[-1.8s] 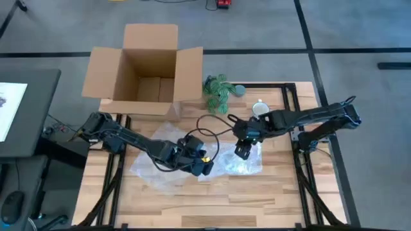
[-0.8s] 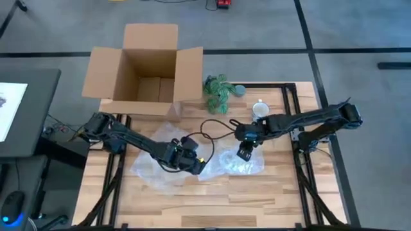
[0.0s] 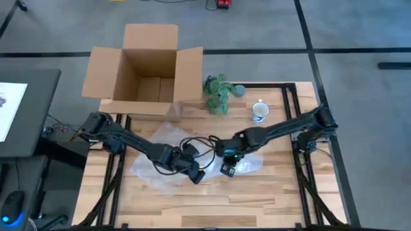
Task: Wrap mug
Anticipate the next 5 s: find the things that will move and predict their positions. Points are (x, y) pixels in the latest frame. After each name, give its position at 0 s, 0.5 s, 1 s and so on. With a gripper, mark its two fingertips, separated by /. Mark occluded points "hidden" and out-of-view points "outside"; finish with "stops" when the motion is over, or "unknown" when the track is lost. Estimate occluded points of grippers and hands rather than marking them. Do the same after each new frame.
left gripper: (197, 168)/(198, 165) (188, 167)/(188, 164) (183, 164)/(182, 162) (179, 167)/(178, 164) stops
right gripper: (226, 160)/(238, 165) (225, 160)/(235, 164) (229, 157)/(238, 161) (224, 161)/(232, 163) (226, 159)/(234, 162) (228, 158)/(235, 161) (227, 156)/(235, 159) (226, 155)/(234, 158) (224, 157)/(232, 160) (223, 158)/(231, 161) (224, 154)/(232, 158)

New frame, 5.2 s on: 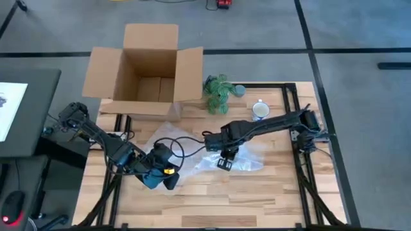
right gripper: (225, 152)/(233, 155) (226, 155)/(234, 158) (224, 152)/(233, 155) (223, 148)/(235, 151) (223, 147)/(236, 151) (223, 149)/(236, 153) (226, 149)/(239, 153) (229, 149)/(242, 154) (229, 148)/(242, 152) (228, 146)/(240, 149) (226, 144)/(238, 146)

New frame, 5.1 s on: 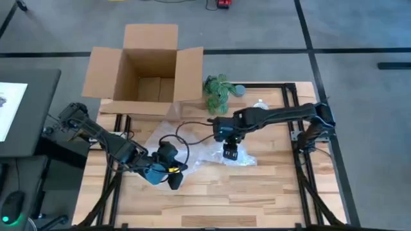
bubble wrap sheet: (229, 153) (229, 153) (231, 158) (223, 174) (219, 184) (220, 187) (219, 182) stops
patterned mug: (234, 154) (234, 154) (232, 158) (225, 173) (220, 183) stops
left gripper: (188, 167)/(187, 165) (188, 167)/(187, 165) (188, 167)/(187, 164) (186, 171)/(185, 169) (184, 176)/(184, 174) (184, 182)/(184, 180) (184, 183)/(183, 181) stops
right gripper: (226, 143)/(238, 145) (225, 145)/(231, 146) (223, 144)/(229, 146) (220, 161)/(225, 160) (218, 171)/(223, 169) (218, 173)/(223, 171) (219, 163)/(230, 169) (218, 172)/(232, 177) (213, 173)/(226, 178) (214, 170)/(226, 176) (212, 167)/(225, 174)

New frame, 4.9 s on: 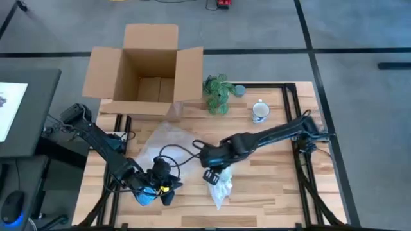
right gripper: (211, 166)/(224, 173) (215, 176)/(228, 180) (216, 172)/(229, 177) (216, 175)/(228, 180) (215, 175)/(227, 180) (215, 175)/(228, 179) (213, 175)/(225, 178) (217, 168)/(226, 172) stops

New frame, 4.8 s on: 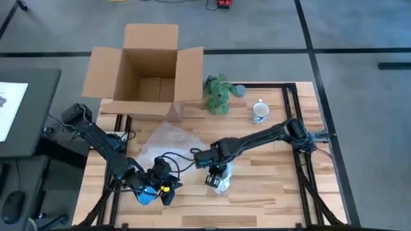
patterned mug: (220, 180) (219, 179) (219, 179) (220, 178) (219, 177) (219, 177) (219, 177) (219, 177) (218, 175) (217, 174) (216, 172)
right gripper: (215, 169)/(223, 173) (217, 167)/(226, 173) (220, 166)/(228, 172) (217, 165)/(227, 172) (215, 157)/(227, 163) (216, 159)/(227, 166) (215, 163)/(228, 169) (215, 167)/(228, 173) (215, 164)/(228, 170) (215, 161)/(228, 166) (215, 158)/(227, 162)

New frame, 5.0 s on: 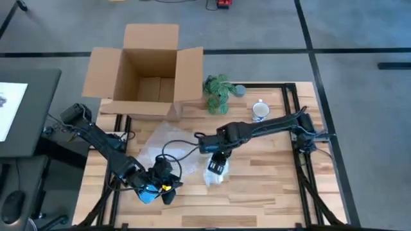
bubble wrap sheet: (216, 171) (215, 171) (218, 173) (221, 175) (222, 151) (223, 119) (226, 116) (229, 112) (232, 108) stops
patterned mug: (216, 172) (215, 172) (218, 173) (221, 175) (221, 150) (220, 118) (223, 115) (225, 111) (228, 108) stops
left gripper: (183, 185)/(182, 183) (183, 185)/(182, 183) (183, 179)/(183, 174) (183, 173)/(183, 166) (171, 133)/(169, 123) (156, 84)/(152, 72) (162, 91)/(155, 82) (168, 98)/(158, 92) (173, 105)/(162, 102) (167, 99)/(156, 98) (164, 93)/(152, 93)
right gripper: (215, 158)/(227, 162) (215, 160)/(227, 162) (218, 162)/(227, 163) (220, 163)/(228, 164) (223, 135)/(229, 138) (226, 98)/(231, 106) (229, 94)/(234, 102) (232, 90)/(237, 98) (235, 85)/(241, 94) stops

